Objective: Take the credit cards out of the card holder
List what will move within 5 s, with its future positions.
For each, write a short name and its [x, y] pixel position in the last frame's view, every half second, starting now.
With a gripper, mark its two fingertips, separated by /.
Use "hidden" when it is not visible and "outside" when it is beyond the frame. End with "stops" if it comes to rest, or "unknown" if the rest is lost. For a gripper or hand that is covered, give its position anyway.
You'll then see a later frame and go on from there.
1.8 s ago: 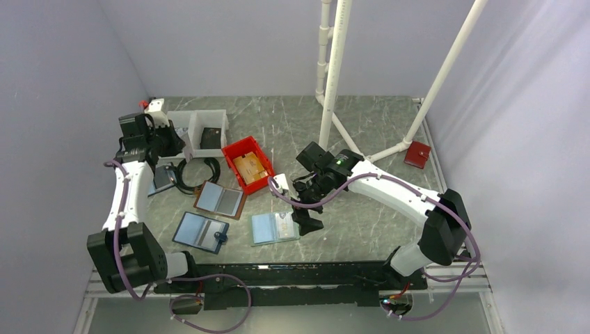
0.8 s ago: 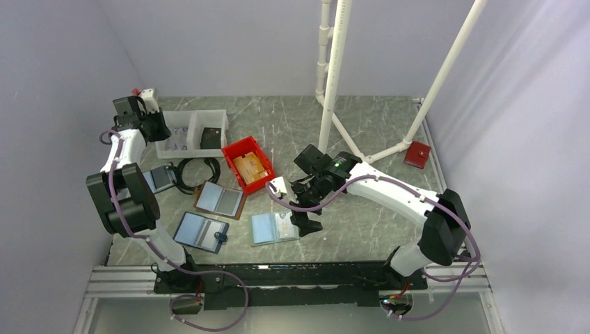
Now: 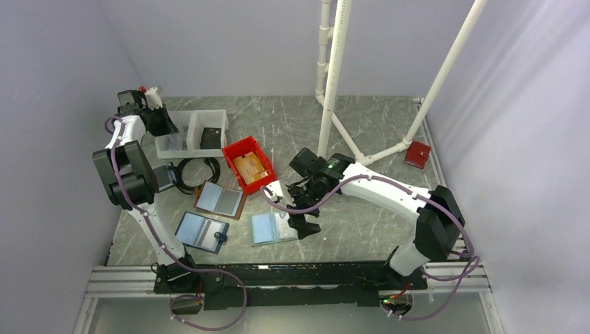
left gripper: [176, 132]/[178, 129] [170, 130]/[177, 126] [166, 123]/[178, 115] [179, 152]/[193, 141] [199, 182]/[211, 167] [236, 206]/[252, 192] [265, 220]/[280, 215] [269, 222]/[284, 217] stops
right gripper: [298, 239]/[288, 221] [298, 239]/[287, 221] [301, 238]/[290, 223] [313, 237]/[307, 221] [329, 234]/[333, 218] [327, 238]/[333, 221] [328, 237]/[333, 221] [327, 236]/[332, 220] [321, 235]/[324, 219] [314, 232]/[315, 216] [305, 227]/[307, 213]

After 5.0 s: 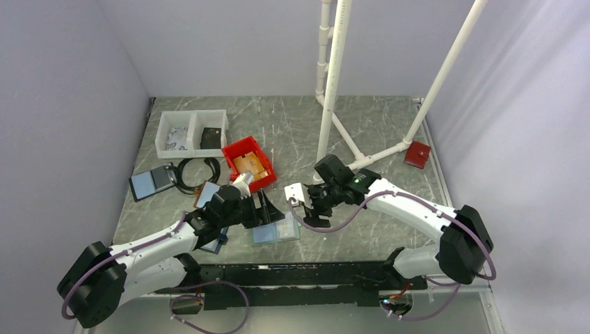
left gripper: [271, 223]/[286, 218] [267, 228]/[281, 222] [269, 227]/[282, 222] [270, 227]/[281, 223] [271, 227]/[281, 224] [271, 229]/[280, 226] [273, 229]/[280, 226] [273, 230]/[278, 227] [272, 231]/[276, 228] stops
right gripper: [304, 226]/[306, 213] [297, 218]/[292, 208] [294, 219]/[290, 207] [294, 220]/[289, 211] [294, 221]/[289, 213] [294, 221]/[289, 214] [294, 221]/[289, 215] [294, 222]/[289, 216] [293, 222]/[289, 217] [293, 223]/[289, 219] [291, 227]/[289, 222]

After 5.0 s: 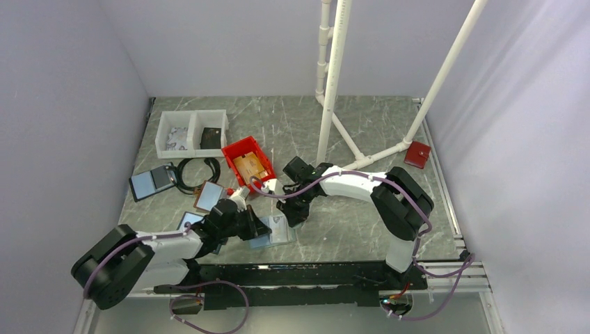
silver card with black stripe: [278, 229] [280, 228] [279, 228] [277, 227] [270, 229] [268, 230] [264, 227] [269, 224] [278, 220] [271, 220] [260, 221]
left gripper: [269, 232]/[272, 231] [272, 232]/[276, 230] [272, 232]/[276, 229] [269, 231]/[272, 229] [262, 232]/[264, 230] [262, 232]/[264, 231] [259, 230]/[261, 228] [264, 227]/[266, 225] [274, 222]/[276, 221] [267, 223]/[268, 221] [256, 223]/[258, 221]

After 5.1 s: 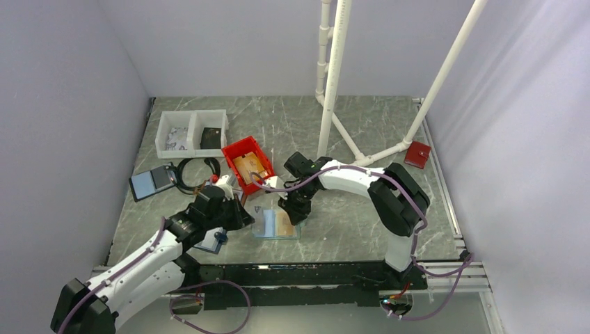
silver card with black stripe: [257, 221] [250, 207] [243, 194] [230, 176] [202, 155] [180, 135] stops
left gripper: [254, 222]/[255, 221] [246, 210]/[248, 207] [239, 197]/[241, 194] [227, 180]/[229, 177] [201, 158]/[203, 155] [177, 139]/[179, 137] [168, 133]/[172, 130] [164, 130]/[172, 126] [180, 148]/[191, 139] [196, 167]/[211, 154] [207, 181]/[223, 166]
right gripper: [294, 225]/[291, 221] [295, 222]/[292, 219] [295, 219]/[293, 216] [296, 217]/[294, 214] [296, 217]/[294, 213] [295, 220]/[293, 216] [295, 221]/[293, 217] [296, 221]/[293, 218] [323, 217]/[313, 212] [352, 213]/[335, 205] [369, 196]/[353, 182]

